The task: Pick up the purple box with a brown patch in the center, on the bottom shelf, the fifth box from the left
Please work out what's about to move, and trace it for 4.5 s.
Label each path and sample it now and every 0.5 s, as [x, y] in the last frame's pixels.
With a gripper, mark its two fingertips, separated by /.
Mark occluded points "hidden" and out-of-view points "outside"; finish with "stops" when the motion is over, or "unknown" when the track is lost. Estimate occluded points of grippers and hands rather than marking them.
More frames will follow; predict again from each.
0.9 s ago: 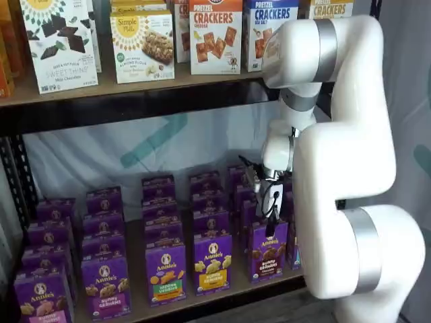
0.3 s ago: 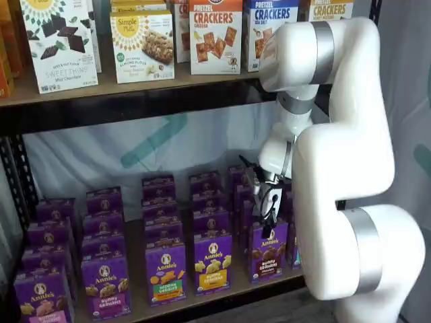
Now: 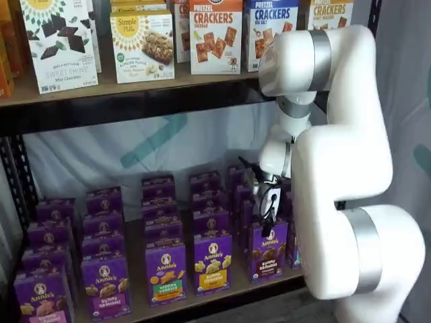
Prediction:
purple box with brown patch: [268, 252] [268, 252] [268, 252] [268, 252] [268, 252] [268, 252] [268, 252] [268, 252] [271, 255] [273, 260]
robot gripper: [265, 237]/[261, 222] [269, 241]/[263, 225] [271, 244]/[265, 229] [269, 245]/[263, 231] [268, 245]/[263, 232] [267, 244]/[263, 234] [266, 244]/[263, 236] [265, 244]/[263, 237] [267, 246]/[265, 240] [269, 251]/[267, 244]

